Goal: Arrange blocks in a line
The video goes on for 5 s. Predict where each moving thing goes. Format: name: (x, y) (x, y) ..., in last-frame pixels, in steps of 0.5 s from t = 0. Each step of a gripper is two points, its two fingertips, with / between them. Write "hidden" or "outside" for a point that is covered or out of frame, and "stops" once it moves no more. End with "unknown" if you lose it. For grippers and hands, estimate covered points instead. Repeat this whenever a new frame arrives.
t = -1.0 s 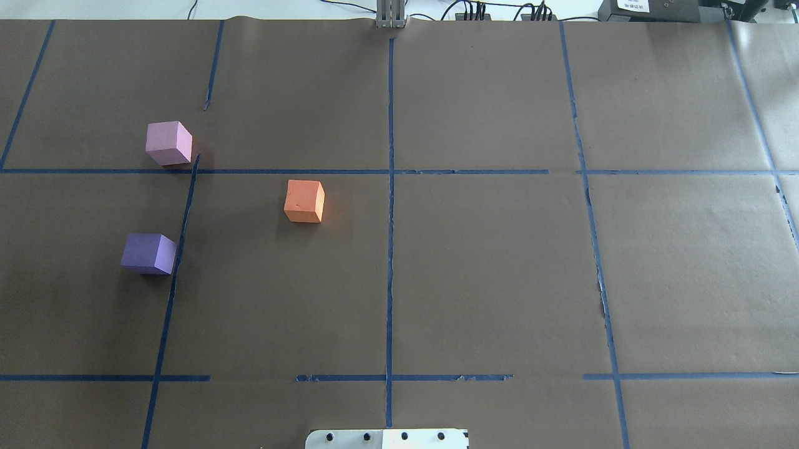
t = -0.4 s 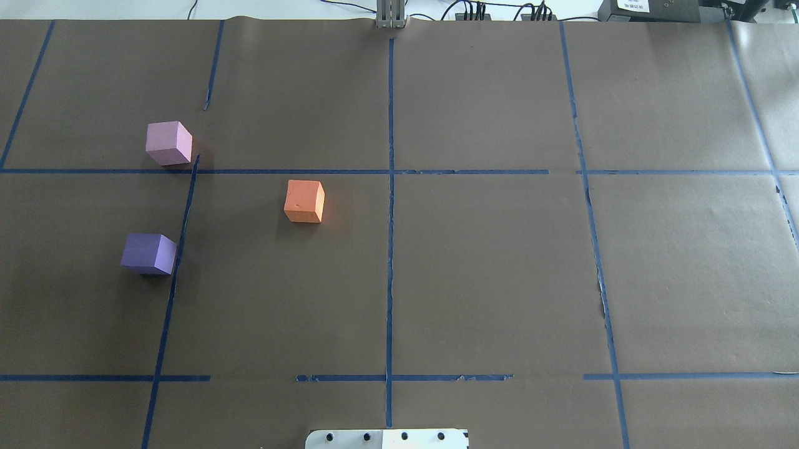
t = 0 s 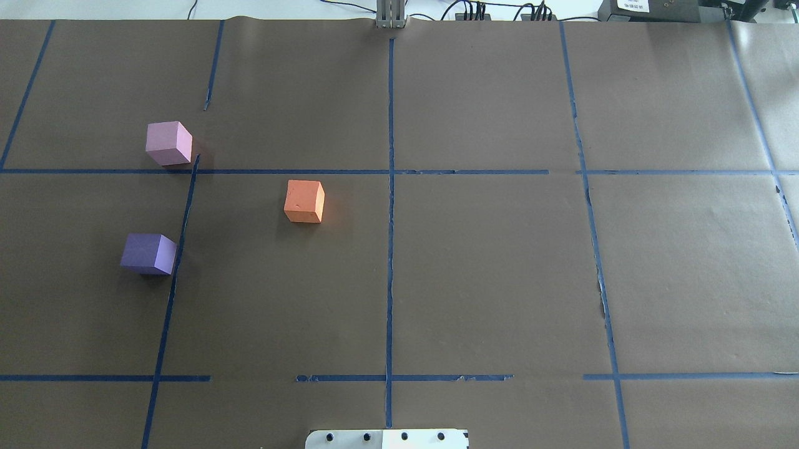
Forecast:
orange block: (305, 201) (305, 201) (305, 201) (305, 201) (304, 201) (303, 201) (285, 196) (205, 172) (167, 180) (162, 187) (162, 186)
robot's left gripper: outside (55, 107)/(101, 114) (195, 146)/(241, 151) (264, 178)/(310, 179) (272, 191)/(316, 192) (278, 204)/(319, 206) (276, 196)/(302, 197) (186, 170)/(211, 173) (145, 182)/(171, 186) (128, 174)/(171, 182) (25, 106)/(74, 124)

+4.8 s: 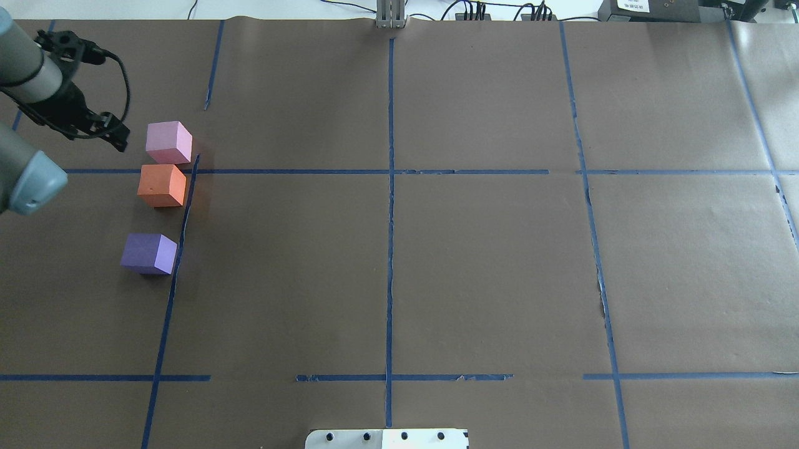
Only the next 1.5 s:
robot's left gripper: (76, 136)/(124, 149) outside outside outside

